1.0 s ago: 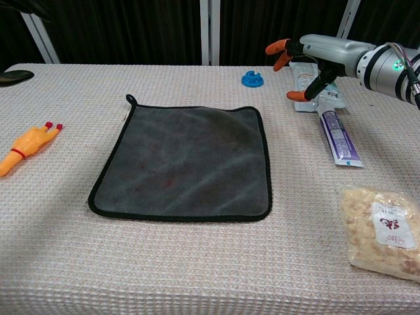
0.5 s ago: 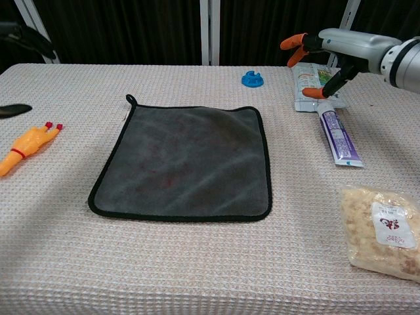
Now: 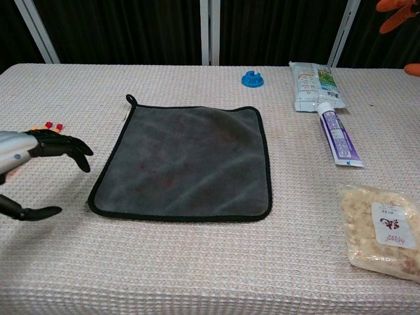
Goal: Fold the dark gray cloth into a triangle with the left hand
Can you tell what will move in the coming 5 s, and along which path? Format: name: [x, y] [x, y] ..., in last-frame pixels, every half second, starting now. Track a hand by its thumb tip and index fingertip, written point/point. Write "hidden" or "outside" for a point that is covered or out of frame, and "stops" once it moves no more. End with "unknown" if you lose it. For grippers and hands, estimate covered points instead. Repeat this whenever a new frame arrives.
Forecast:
dark gray and green cloth: [187, 161] [187, 161] [186, 160] [185, 157] [148, 173] [168, 174] [180, 161] [186, 152] [189, 152] stops
left robot hand: [60, 209]/[88, 171] [90, 216]/[108, 186] [95, 206]/[106, 185] [91, 182]/[91, 175] [45, 196]/[47, 190] [125, 143]/[129, 136] [181, 114]/[186, 107] [224, 117]/[228, 110] [229, 123]/[234, 116] [232, 125]/[247, 108] [202, 114]/[226, 90]
right robot hand: [406, 69]/[381, 31] [418, 72]/[394, 31] [419, 73]/[400, 32] [419, 73]/[404, 31] [419, 76]/[405, 35] outside outside outside outside outside outside

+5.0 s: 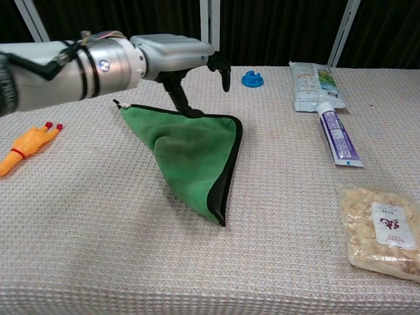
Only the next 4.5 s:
dark gray and green cloth: [189, 153] [189, 153] [189, 153] [189, 154] [195, 168] [189, 158] [180, 143] [173, 135] stops
left robot hand: [202, 114]/[226, 90] [177, 193]/[207, 178] [200, 220]/[222, 213] [205, 224]/[214, 219] [218, 251]/[226, 244] [203, 167]/[211, 153] [168, 122]/[173, 111] [144, 105]/[147, 94] [129, 104]/[138, 69] outside

